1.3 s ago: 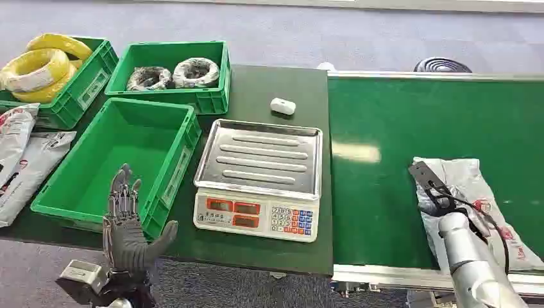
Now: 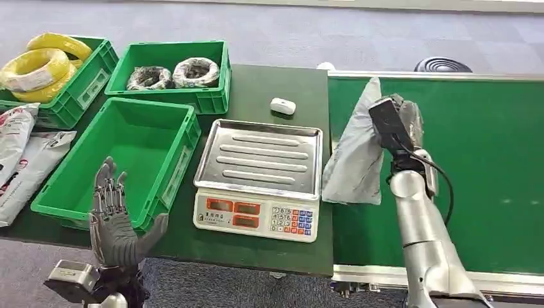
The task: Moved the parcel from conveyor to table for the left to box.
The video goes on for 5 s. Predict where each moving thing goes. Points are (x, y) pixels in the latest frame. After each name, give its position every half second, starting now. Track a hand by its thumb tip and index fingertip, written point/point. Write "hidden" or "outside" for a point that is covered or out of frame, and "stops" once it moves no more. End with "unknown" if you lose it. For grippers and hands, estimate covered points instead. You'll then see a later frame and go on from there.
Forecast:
grey plastic mailer parcel: (363, 151) (357, 187) (352, 216) (355, 218) (356, 220) (353, 224) (357, 227) (368, 229) (387, 233) (378, 237) (374, 238)
left robot hand: (163, 216)/(110, 159) (157, 201)/(98, 146) (148, 192)/(85, 138) (137, 202)/(71, 150) (144, 206)/(81, 155) (152, 206)/(94, 154) (153, 210)/(95, 157) (153, 214)/(95, 160) (155, 213)/(98, 159) stops
right robot hand: (379, 119)/(392, 100) (324, 91)/(336, 70) (286, 80)/(303, 54) (321, 143)/(364, 104) (345, 202)/(381, 180) (351, 218)/(366, 204) (363, 222)/(372, 210) (373, 225)/(385, 212) (373, 224)/(395, 211) (365, 230)/(381, 217) (364, 231)/(378, 218)

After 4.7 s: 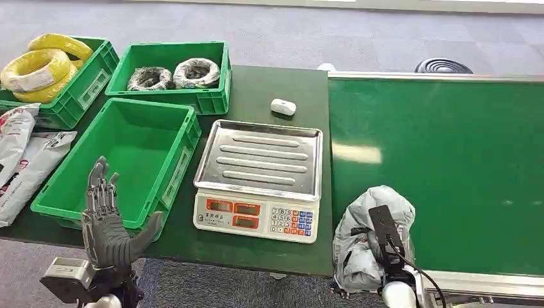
grey plastic mailer parcel: (374, 238) (374, 237) (412, 116) (325, 93) (281, 136) (274, 157) (274, 156) (275, 158) (270, 162) (213, 136) (151, 121)
white plastic mailer parcel: hidden (543, 160) (540, 163) (538, 167) (536, 171) (534, 176) (533, 182) (531, 187) (529, 193) (526, 197) (524, 200)
left robot hand: (159, 214)/(102, 158) (156, 216)/(99, 161) (161, 205)/(102, 149) (162, 188)/(104, 134) (162, 186)/(106, 131) (175, 191)/(128, 136) (203, 180)/(170, 125) (247, 160)/(230, 114) (272, 156)/(262, 137) (206, 127)/(189, 107) (136, 107)/(112, 86)
right robot hand: (361, 232)/(375, 219) (366, 231)/(381, 218) (405, 113)/(416, 100) (321, 78)/(335, 65) (271, 116)/(278, 98) (262, 131)/(282, 102) (295, 122)/(332, 73) (355, 123)/(421, 78) (370, 127)/(440, 82) (378, 142)/(446, 101) (384, 156)/(450, 118)

